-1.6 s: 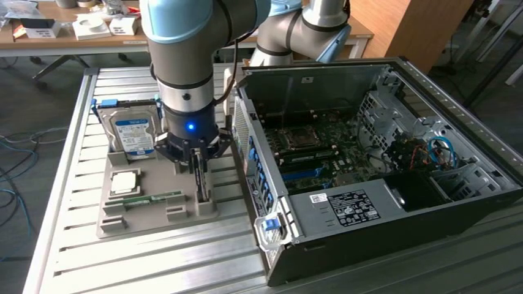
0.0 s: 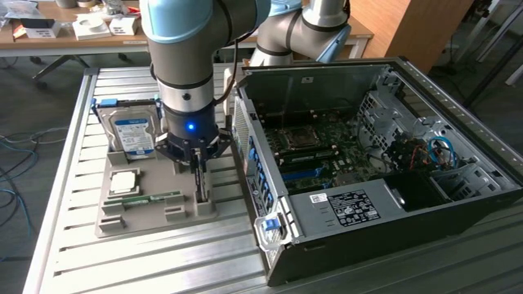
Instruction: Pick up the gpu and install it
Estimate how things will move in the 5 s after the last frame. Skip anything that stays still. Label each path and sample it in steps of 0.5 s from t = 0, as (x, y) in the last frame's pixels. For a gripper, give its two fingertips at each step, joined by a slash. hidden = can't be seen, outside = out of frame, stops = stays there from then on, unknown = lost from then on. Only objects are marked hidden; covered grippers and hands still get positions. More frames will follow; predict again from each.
graphics card: (199, 174) (199, 174) (199, 174) (199, 173) (198, 170) (198, 166) (197, 161) (196, 155) (195, 147) (195, 140) (194, 132)
gripper: (203, 170)/(194, 171) (203, 170)/(194, 171) (203, 170)/(194, 171) (202, 169)/(194, 170) (202, 166)/(193, 167) (202, 163)/(193, 163) (201, 158)/(192, 158) (201, 151)/(192, 152) (200, 143)/(191, 144) (200, 136)/(190, 137) (199, 129)/(189, 130)

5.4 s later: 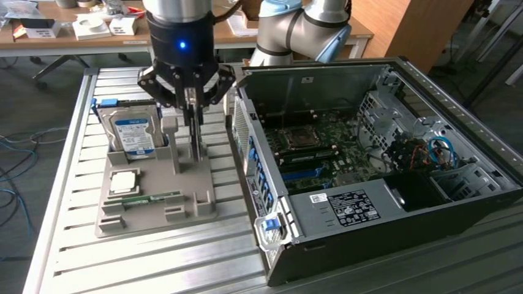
graphics card: (194, 126) (193, 116) (192, 105) (191, 96) (191, 88) (191, 86) (193, 86) (218, 84) (246, 82) (260, 82) (272, 82)
gripper: (199, 122)/(188, 123) (198, 114)/(187, 115) (197, 104)/(186, 104) (197, 94)/(185, 95) (196, 88)/(184, 88) (196, 86)/(184, 87) (197, 86)/(186, 86) (208, 85)/(196, 86) (247, 82)/(236, 82) (260, 81)/(249, 81) (273, 80)/(262, 80)

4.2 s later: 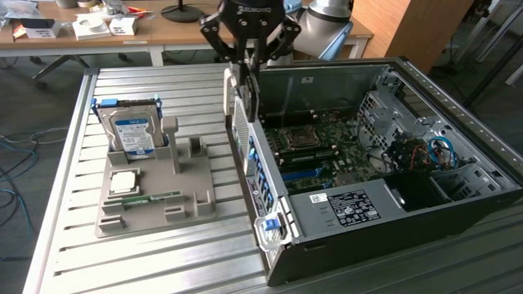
graphics card: (252, 82) (265, 82) (277, 81) (288, 80) (298, 80) (308, 79) (318, 78) (328, 77) (336, 77) (344, 76) (350, 75)
gripper: (252, 82)/(241, 82) (265, 81)/(254, 81) (278, 80)/(268, 80) (289, 79)/(280, 79) (300, 78)/(291, 78) (310, 77)/(301, 78) (321, 76)/(311, 77) (330, 76)/(321, 76) (338, 75)/(329, 75) (348, 74)/(339, 75) (356, 74)/(347, 74)

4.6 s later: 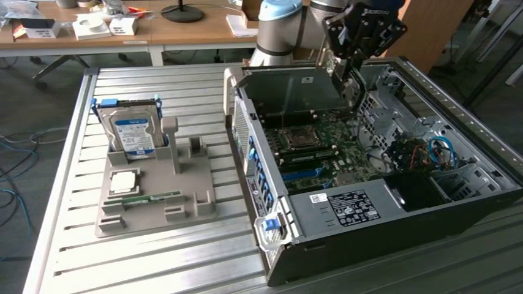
graphics card: (346, 76) (351, 75) (354, 74) (355, 74) (357, 74) (358, 74) (359, 75) stops
gripper: (350, 74)/(341, 74) (356, 74)/(348, 74) (359, 73)/(351, 74) (360, 73)/(351, 74) (363, 73)/(354, 74) (364, 73)/(355, 74) (364, 73)/(356, 74) (366, 73)/(357, 74) stops

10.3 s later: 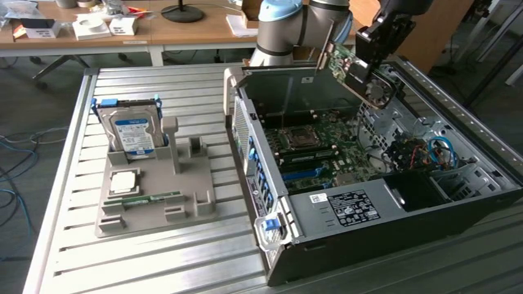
graphics card: (358, 75) (357, 76) (355, 76) (354, 76) (353, 77) (352, 77) (351, 78) (351, 78) stops

